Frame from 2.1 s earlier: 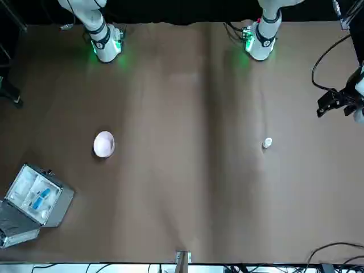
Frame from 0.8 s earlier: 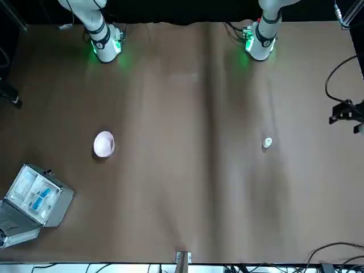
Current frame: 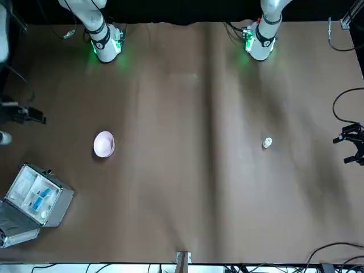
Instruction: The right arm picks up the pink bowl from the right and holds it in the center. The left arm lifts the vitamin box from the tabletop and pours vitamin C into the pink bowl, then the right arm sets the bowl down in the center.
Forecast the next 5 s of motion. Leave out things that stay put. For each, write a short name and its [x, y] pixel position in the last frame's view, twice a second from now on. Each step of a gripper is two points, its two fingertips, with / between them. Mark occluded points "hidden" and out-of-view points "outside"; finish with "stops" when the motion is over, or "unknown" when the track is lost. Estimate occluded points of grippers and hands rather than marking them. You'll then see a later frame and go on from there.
pink bowl: [104, 144] [104, 144] [104, 144] [104, 144] [104, 144] [104, 143] [104, 142] [107, 142] [110, 143] [136, 139] [163, 136]
left gripper: [45, 119]/[44, 123] [64, 131]/[64, 134] [83, 136]/[82, 140] [91, 136]/[90, 140] [98, 136]/[97, 139] [98, 136]/[98, 139] [98, 136]/[97, 139] [100, 138]/[100, 141] [104, 140]/[102, 144] [129, 136]/[128, 140] [157, 132]/[156, 137]
right gripper: [333, 142]/[344, 162] [321, 146]/[329, 167] [306, 141]/[311, 164] [292, 138]/[294, 160] [278, 136]/[278, 156] [273, 134]/[272, 154] [270, 132]/[268, 152] [267, 134]/[266, 148] [266, 137]/[264, 145] [266, 139]/[264, 145] [266, 141]/[265, 147]

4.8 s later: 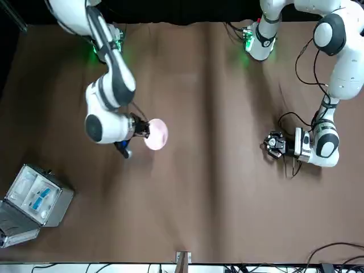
pink bowl: [155, 134] [174, 139] [186, 143] [191, 140] [192, 139] stops
small white vitamin bottle: [271, 143] [274, 148] [271, 153] [260, 161] [247, 165] [229, 161] [220, 159] [211, 157] [212, 156] [207, 155] [205, 155]
left gripper: [150, 130]/[148, 135] [169, 135]/[167, 140] [180, 139]/[179, 143] [186, 135]/[184, 140] [187, 135]/[185, 139] stops
right gripper: [266, 139]/[264, 146] [267, 144]/[266, 150] [264, 150]/[262, 156] [253, 158]/[252, 165] [239, 163]/[239, 169] [223, 160]/[223, 167] [214, 158]/[214, 166] [205, 156]/[206, 165] [205, 155]/[205, 163] [199, 153]/[199, 161] [197, 154]/[197, 161]

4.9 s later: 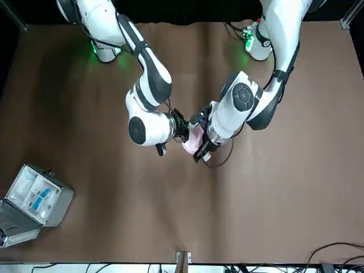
small white vitamin bottle: [205, 155] [205, 155] [200, 151] [201, 154] [201, 151] [200, 149] [200, 147] [201, 145] [205, 147] [213, 151] [221, 155]
right gripper: [197, 154]/[197, 161] [197, 153]/[196, 161] [193, 150]/[191, 158] [198, 153]/[192, 159] [202, 152]/[193, 156] [204, 148]/[193, 152] [204, 145]/[195, 149] [206, 143]/[196, 147] [209, 145]/[200, 149] [213, 150]/[210, 157] [217, 156]/[219, 165]

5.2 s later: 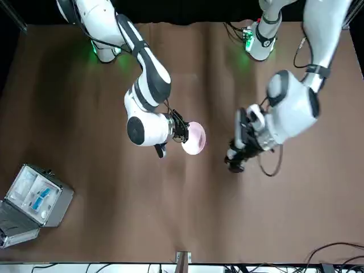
pink bowl: [193, 138] [188, 143] [188, 149] [188, 160] stops
small white vitamin bottle: [233, 157] [270, 161] [293, 160] [296, 158] [283, 157] [280, 157] [277, 157] [275, 158] stops
left gripper: [188, 135]/[187, 139] [183, 142]/[181, 146] [183, 148]/[181, 151] [183, 157]/[181, 160] [183, 158]/[181, 161] [183, 158]/[180, 161] [179, 159]/[176, 163] [165, 158]/[162, 162] [121, 144]/[118, 150] [85, 132]/[83, 138] [59, 123]/[57, 128]
right gripper: [227, 159]/[231, 168] [263, 159]/[264, 167] [284, 158]/[284, 165] [288, 155]/[288, 162] [276, 154]/[276, 161] [273, 154]/[273, 161] [271, 154]/[271, 161] [269, 154]/[270, 162] [271, 152]/[274, 169] [281, 152]/[286, 172] [296, 152]/[301, 173]

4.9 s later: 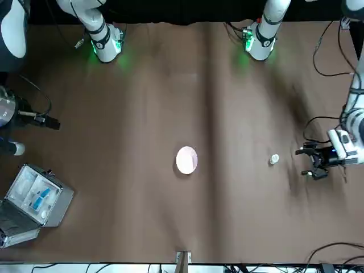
left gripper: [60, 123]/[58, 129] [52, 121]/[50, 127] [35, 108]/[32, 113] [41, 105]/[39, 110] [43, 102]/[41, 107] [40, 103]/[38, 108] [39, 102]/[36, 107] [37, 101]/[35, 107] [38, 100]/[35, 105] stops
right gripper: [296, 152]/[301, 173] [292, 152]/[295, 174] [268, 157]/[270, 184] [257, 160]/[259, 189] [257, 164]/[266, 193] [263, 166]/[281, 189] [272, 167]/[290, 174] [282, 156]/[296, 153] [290, 142]/[306, 138] [297, 128]/[316, 122] [304, 120]/[326, 113]

